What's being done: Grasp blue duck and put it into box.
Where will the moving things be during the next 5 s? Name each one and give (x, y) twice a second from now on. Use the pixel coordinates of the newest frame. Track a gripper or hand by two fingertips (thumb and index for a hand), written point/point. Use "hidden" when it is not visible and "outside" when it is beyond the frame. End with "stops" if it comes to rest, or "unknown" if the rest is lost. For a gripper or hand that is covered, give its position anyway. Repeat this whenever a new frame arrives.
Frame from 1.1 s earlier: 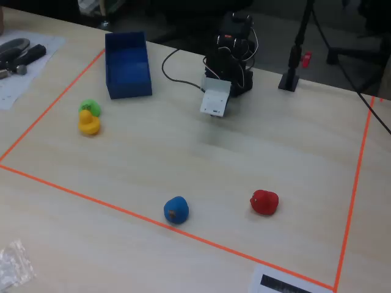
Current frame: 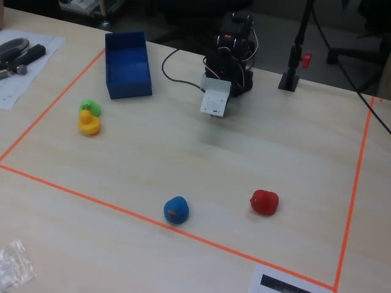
blue duck: (177, 210) (177, 210) (177, 210) (177, 210) (177, 210) (177, 210) (177, 210) (176, 210) (169, 203) (143, 145) (130, 36)
gripper: (214, 117)/(214, 117) (214, 117)/(214, 117) (214, 117)/(214, 117) (211, 116)/(211, 116) (186, 152)/(194, 153) (171, 184)/(200, 193) (165, 199)/(193, 209) (161, 211)/(190, 220) (164, 219)/(176, 222) (115, 145)/(120, 148) (152, 36)/(152, 39)

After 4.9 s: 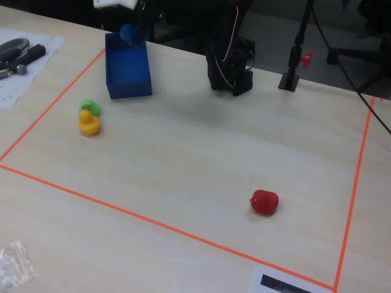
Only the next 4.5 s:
blue duck: (131, 34) (126, 43) (126, 51) (128, 58) (130, 64) stops
human hand: outside outside outside outside outside (59, 18)/(50, 22) (76, 32)/(68, 38) (66, 35)/(59, 46) (47, 34)/(43, 52) (32, 33)/(30, 56)
gripper: (136, 39)/(137, 42) (140, 50)/(138, 53) (124, 55)/(122, 57) (126, 54)/(121, 63) (108, 52)/(108, 53) (199, 111)/(199, 111) (213, 120)/(213, 120) (214, 117)/(214, 117) stops

